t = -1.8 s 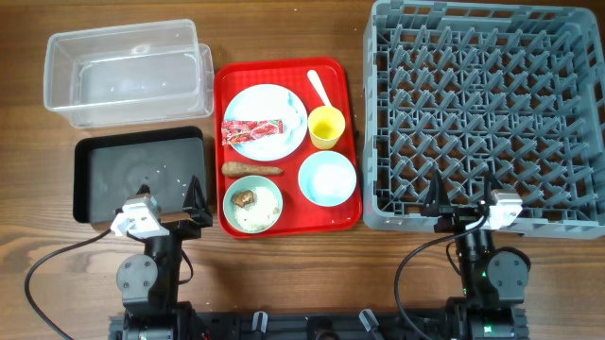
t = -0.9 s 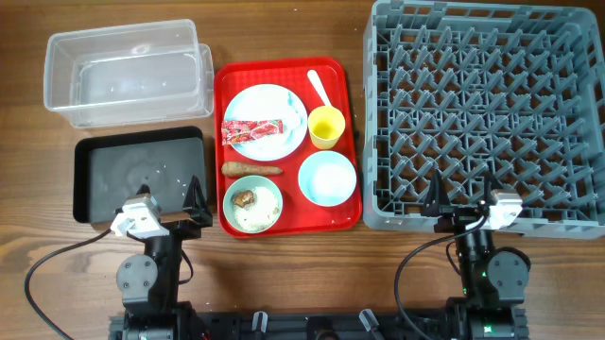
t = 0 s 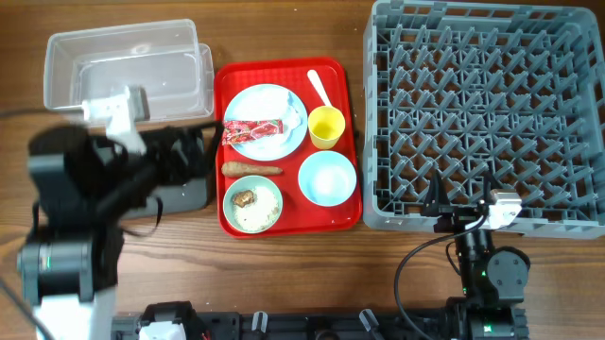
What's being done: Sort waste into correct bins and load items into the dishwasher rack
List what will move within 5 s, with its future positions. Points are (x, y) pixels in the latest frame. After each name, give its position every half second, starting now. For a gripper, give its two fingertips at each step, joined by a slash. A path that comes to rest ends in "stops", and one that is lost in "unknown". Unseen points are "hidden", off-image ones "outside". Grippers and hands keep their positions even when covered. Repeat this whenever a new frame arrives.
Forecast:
green bowl: (252, 204) (252, 204) (252, 204) (252, 204) (240, 198) (184, 170) (163, 159) (141, 149) (130, 154) (128, 161) (132, 159)
brown food scrap: (244, 198) hidden hidden hidden hidden hidden hidden (135, 166) (112, 192) (108, 197) (108, 197)
white rice: (256, 211) (256, 211) (256, 211) (256, 211) (243, 204) (187, 178) (165, 183) (142, 188) (131, 191) stops
robot's left gripper: (178, 129)/(220, 124) (213, 155)/(213, 155) (269, 203)/(286, 201) (272, 204)/(286, 203) (278, 202)/(278, 202) (181, 141)/(181, 141) (138, 140)/(138, 140) (137, 136)/(137, 136) (122, 147)/(122, 147) (122, 147)/(120, 145) (124, 150)/(124, 150)

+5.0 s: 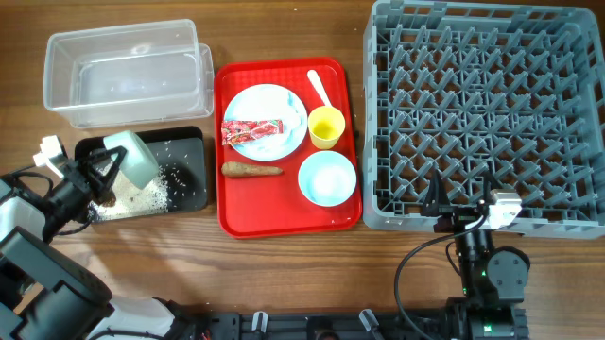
green bowl: (132, 159) (134, 157) (130, 154) (162, 152) (190, 154) (230, 178) (262, 201) (268, 203) stops
robot's left gripper: (124, 150)/(124, 150) (123, 148)/(123, 148) (121, 147)/(121, 147) (156, 117)/(156, 117) (211, 139)/(211, 139) (263, 170)/(263, 170) (280, 195)/(292, 193) (253, 137)/(263, 133) (152, 82)/(152, 82) (176, 204)/(176, 204) (177, 227)/(177, 227)

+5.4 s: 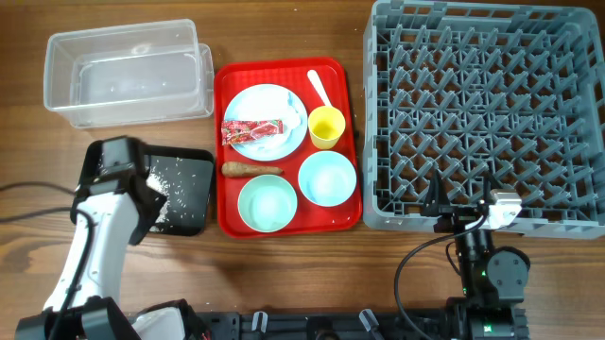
black tray bin: (144, 188) (146, 200) (146, 197) (145, 203) (143, 199) (142, 195) stops
robot's left gripper: (143, 222)/(143, 221) (128, 244)/(128, 244) (119, 215)/(119, 215) (127, 242)/(127, 242) (198, 184)/(198, 184) (198, 156)/(199, 155) (182, 108)/(184, 108) (135, 23)/(135, 23) (158, 94)/(158, 94) (178, 99)/(178, 99) (202, 97)/(202, 97)

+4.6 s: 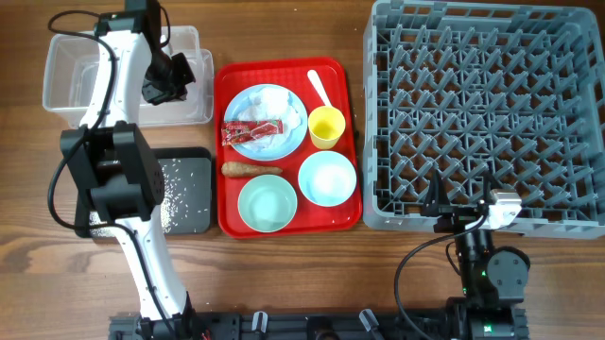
clear plastic bin: (129, 76) (131, 76) (131, 76) (131, 76) (131, 82) (130, 91) stops
robot's left gripper: (186, 98)/(186, 98) (202, 97)/(202, 97) (149, 67)/(149, 67) (160, 89)/(160, 89) (156, 113)/(156, 113) (157, 126)/(157, 126) (137, 85)/(149, 83) (228, 93)/(244, 91) (251, 136)/(270, 142) (239, 137)/(250, 139) (241, 137)/(246, 138)

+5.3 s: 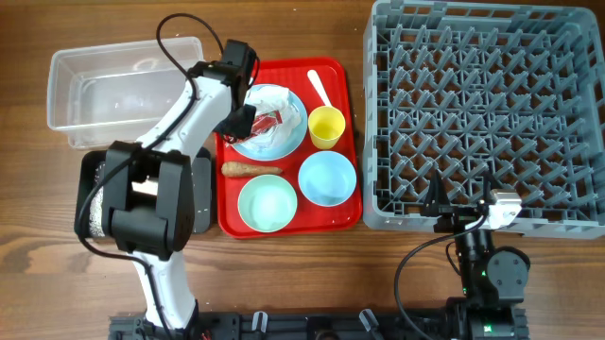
red wrapper: (252, 127) (251, 128) (251, 129) (246, 129) (240, 126) (146, 106) (128, 102) stops
robot's left gripper: (220, 126)/(238, 131) (240, 131)/(259, 142) (242, 141)/(262, 152) (252, 143)/(252, 143) (250, 133)/(250, 133) (123, 71)/(160, 56) (234, 105)/(275, 111) (257, 124)/(295, 132) (265, 127)/(291, 133) (267, 125)/(289, 131) (267, 130)/(281, 134)

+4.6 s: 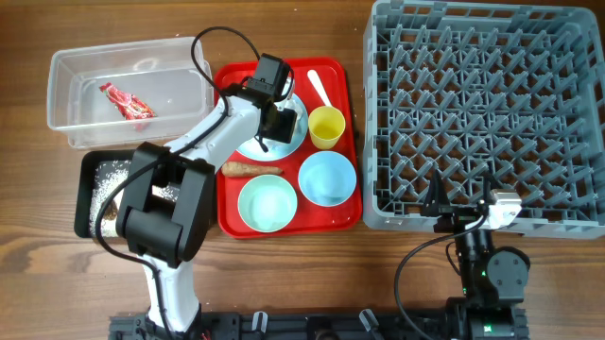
crumpled white napkin: (273, 121) (269, 120) (265, 118) (240, 135) (237, 152) (235, 154) (235, 154) (235, 154) (237, 154) (239, 155) (250, 153)
robot's left gripper: (267, 125)/(289, 130) (269, 131)/(278, 133) (274, 128)/(274, 128) (242, 100)/(246, 100) (227, 131)/(259, 126) (222, 139)/(263, 134) (212, 139)/(255, 134) (217, 138)/(256, 133) (218, 139)/(257, 134) (236, 137)/(263, 134) (247, 140)/(281, 139)

